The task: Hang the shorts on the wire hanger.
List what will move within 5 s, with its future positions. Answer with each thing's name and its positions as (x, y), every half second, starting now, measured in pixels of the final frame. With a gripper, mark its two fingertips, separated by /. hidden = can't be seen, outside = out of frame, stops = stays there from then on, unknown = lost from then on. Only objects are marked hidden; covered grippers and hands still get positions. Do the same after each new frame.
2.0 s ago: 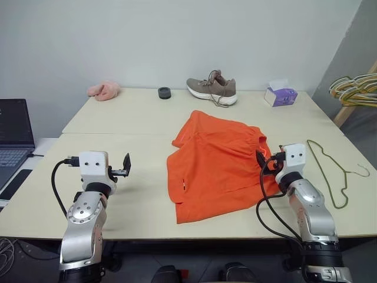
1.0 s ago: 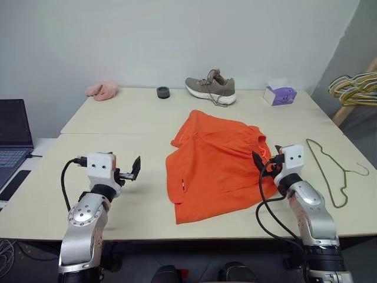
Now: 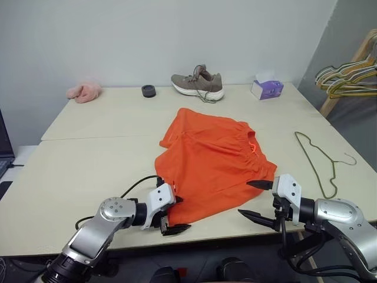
orange shorts: (210, 166) (208, 163) (203, 160) (199, 156) (198, 169) (199, 183) (200, 194) (195, 195) (190, 196) stops
olive green wire hanger: (322, 163) (319, 162) (318, 160) (316, 158) (316, 158) (316, 159) (316, 159) (312, 157) (306, 154) stops
left gripper: (183, 200)/(191, 226) (184, 206)/(186, 214) (171, 201)/(173, 207) (158, 196)/(160, 199) (161, 209)/(162, 218) (167, 219)/(168, 235) (172, 222)/(174, 250) (189, 181)/(195, 206) (187, 172)/(195, 195) (176, 170)/(186, 190) (173, 167)/(183, 186)
right gripper: (237, 210)/(246, 183) (252, 203)/(260, 176) (248, 187)/(251, 172) (243, 170)/(242, 167) (250, 182)/(246, 173) (259, 197)/(252, 178) (270, 206)/(261, 176) (302, 171)/(322, 164) (290, 161)/(313, 155) (258, 153)/(277, 144) (240, 150)/(250, 142)

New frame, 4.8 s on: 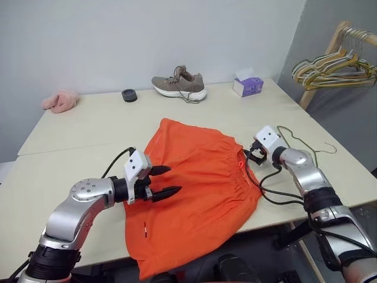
orange shorts: (189, 196) (188, 196) (193, 194) (196, 192) (194, 192) (194, 192) (197, 192) (197, 192) stops
olive green wire hanger: (304, 153) (303, 152) (304, 153) (305, 153) (303, 152) (303, 152) (305, 156) (305, 155) (303, 153) (297, 154) (290, 147)
left gripper: (171, 169)/(182, 187) (174, 164)/(186, 183) (173, 165)/(184, 183) (174, 165)/(186, 183) (187, 160)/(197, 180) (192, 160)/(202, 180) (192, 160)/(202, 180) (194, 158)/(205, 179) (197, 154)/(208, 177) (196, 156)/(206, 178) (190, 153)/(202, 173)
right gripper: (243, 150)/(257, 140) (237, 149)/(240, 145) (240, 151)/(248, 137) (249, 154)/(260, 133) (280, 155)/(301, 145) (299, 157)/(325, 154) (303, 160)/(323, 156) (307, 161)/(320, 157) (312, 160)/(316, 159) (309, 157)/(312, 156) (306, 147)/(308, 146)

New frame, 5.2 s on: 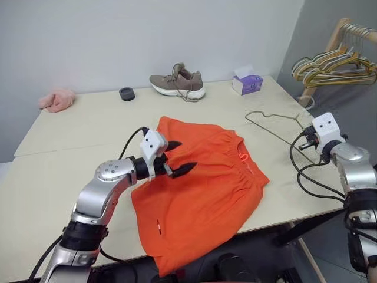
olive green wire hanger: (286, 131) (236, 125) (211, 130) (204, 135) (208, 144) (212, 152) (219, 157) (229, 160) (243, 162) (283, 157) (269, 159)
left gripper: (182, 143)/(197, 163) (163, 128)/(177, 146) (171, 152)/(179, 171) (176, 163)/(178, 170) (176, 167)/(178, 173) (176, 171)/(178, 175) (174, 164)/(178, 172) (170, 153)/(178, 167) (164, 140)/(176, 158) (166, 140)/(177, 159) (164, 135)/(176, 155)
right gripper: (303, 131)/(306, 129) (257, 120)/(259, 117) (233, 121)/(234, 119) (226, 127)/(227, 124) (232, 146)/(235, 132) (239, 165)/(242, 139) (242, 177)/(244, 155) (251, 178)/(253, 167) (263, 180)/(265, 177) (289, 186)/(290, 184) (274, 189)/(275, 186)

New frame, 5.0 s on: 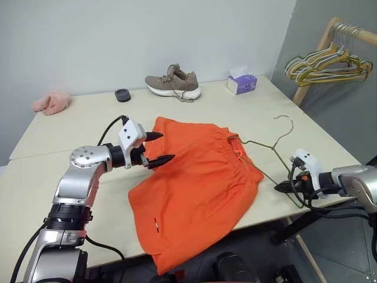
orange shorts: (191, 192) (193, 190) (192, 188) (187, 188) (183, 194) (181, 196) (181, 197) (178, 198) (174, 200) (175, 200) (187, 199)
olive green wire hanger: (269, 159) (260, 156) (246, 144) (231, 141) (217, 150) (210, 151) (209, 150) (203, 142) (198, 133) (195, 133) (188, 138)
left gripper: (164, 135)/(176, 155) (161, 142)/(173, 162) (161, 138)/(173, 158) (161, 130)/(172, 152) (168, 132)/(173, 159) (173, 141)/(178, 164) (172, 152)/(175, 163) (169, 156)/(170, 159) (166, 154)/(168, 157) (165, 156)/(167, 159) (161, 164)/(163, 167)
right gripper: (274, 189)/(275, 186) (264, 184)/(265, 182) (249, 169)/(250, 166) (241, 160)/(243, 158) (237, 159)/(238, 157) (234, 161)/(236, 155) (242, 166)/(245, 150) (250, 171)/(256, 149) (220, 172)/(237, 157) (218, 174)/(229, 160) (236, 162)/(238, 160)

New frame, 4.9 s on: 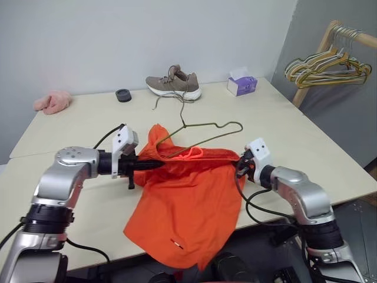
orange shorts: (186, 199) (192, 202) (193, 202) (193, 201) (195, 198) (198, 199) (198, 199) (198, 200) (202, 196) (233, 192) (297, 192)
olive green wire hanger: (188, 135) (186, 150) (184, 152) (180, 156) (186, 161) (190, 163) (192, 165) (194, 166) (203, 159) (259, 152) (355, 159)
left gripper: (163, 162)/(165, 165) (154, 174)/(156, 176) (151, 172)/(153, 174) (146, 172)/(148, 174) (154, 174)/(155, 177) (158, 175)/(160, 178) (159, 176)/(161, 179) (160, 177)/(162, 180) (160, 152)/(170, 172) (162, 139)/(169, 153) (217, 149)/(223, 173)
right gripper: (235, 163)/(237, 160) (239, 159)/(241, 156) (238, 160)/(240, 157) (235, 158)/(236, 155) (220, 158)/(222, 155) (225, 169)/(231, 146) (219, 174)/(224, 153) (216, 170)/(219, 162) (225, 163)/(226, 160) (270, 177)/(272, 174) (343, 196)/(345, 193)

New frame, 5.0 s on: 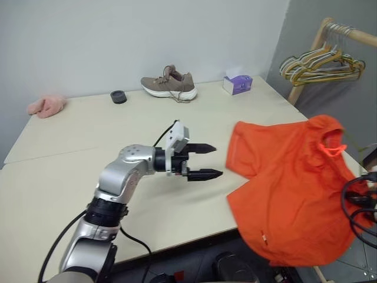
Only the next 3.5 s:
orange shorts: (297, 192) (334, 183) (370, 174) (368, 175) (368, 178) (369, 189) (368, 191) (362, 211)
left gripper: (217, 149)/(223, 173) (233, 139)/(243, 165) (249, 129)/(263, 158) (253, 125)/(267, 156) (255, 124)/(270, 155) (256, 124)/(272, 154) (257, 123)/(272, 154) (241, 116)/(259, 143)
right gripper: (343, 196)/(345, 193) outside outside outside outside outside outside (316, 102)/(359, 84)

